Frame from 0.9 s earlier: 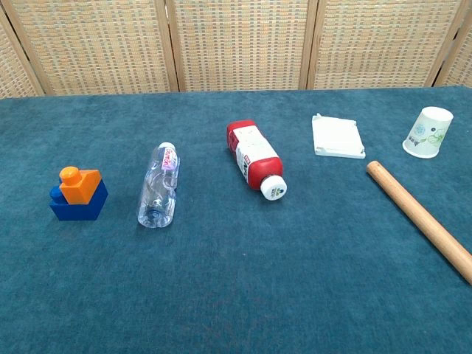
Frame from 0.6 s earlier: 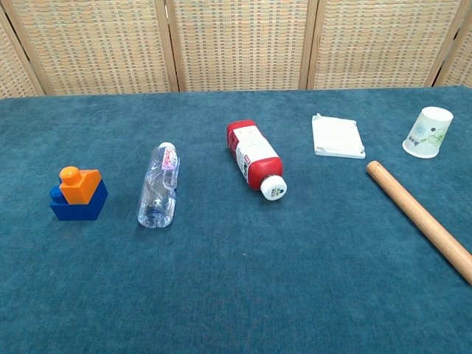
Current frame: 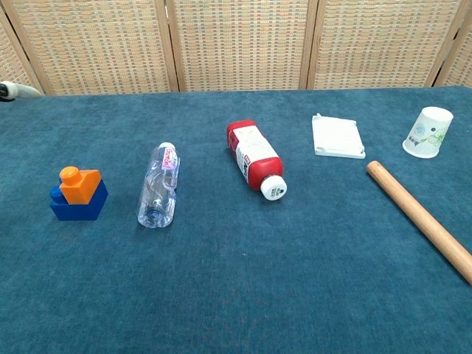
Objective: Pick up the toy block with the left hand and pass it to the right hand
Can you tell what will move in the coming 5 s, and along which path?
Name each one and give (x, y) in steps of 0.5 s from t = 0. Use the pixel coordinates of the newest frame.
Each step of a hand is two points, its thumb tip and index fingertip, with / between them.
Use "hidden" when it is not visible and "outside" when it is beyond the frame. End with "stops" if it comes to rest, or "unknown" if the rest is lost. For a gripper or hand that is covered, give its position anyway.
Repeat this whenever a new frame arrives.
orange toy block: (80, 185) (80, 185) (80, 185) (79, 181) (74, 157) (65, 104) (53, 29) (173, 21) (232, 28) (230, 27) (235, 32)
blue toy block: (79, 200) (79, 200) (79, 200) (77, 198) (73, 176) (79, 127) (95, 46) (213, 35) (269, 38) (267, 36) (270, 41)
left robot hand: (0, 159)/(42, 95) (66, 199)/(101, 136) (74, 206)/(102, 153) (79, 199)/(94, 163) (78, 174)/(84, 143) (73, 114)/(74, 93) (60, 21)/(59, 31) (180, 10)/(176, 25) (243, 15)/(236, 35) (240, 14)/(234, 34) (244, 19)/(237, 38)
right robot hand: outside outside outside outside outside outside outside (451, 78)/(461, 0) (377, 65)/(376, 0) (318, 83)/(312, 0) (282, 72)/(262, 4)

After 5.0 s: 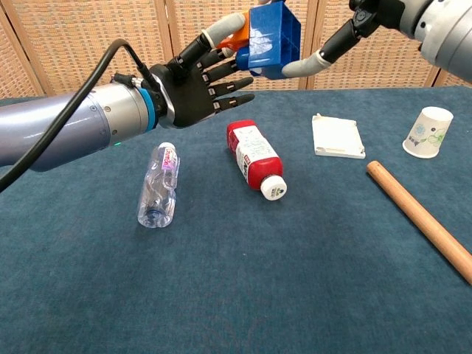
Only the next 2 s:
orange toy block: (235, 32) (230, 30) (221, 23) (163, 25) (102, 84)
blue toy block: (270, 41) (263, 41) (274, 30) (332, 49) (368, 87)
left robot hand: (244, 19)/(237, 38) (239, 22)/(232, 38) (217, 13)/(217, 31) (163, 22)/(160, 25) (103, 90)/(103, 75)
right robot hand: (282, 72)/(262, 4) (270, 65)/(264, 9) (291, 44)/(280, 0) (350, 66)/(338, 19) (388, 104)/(369, 61)

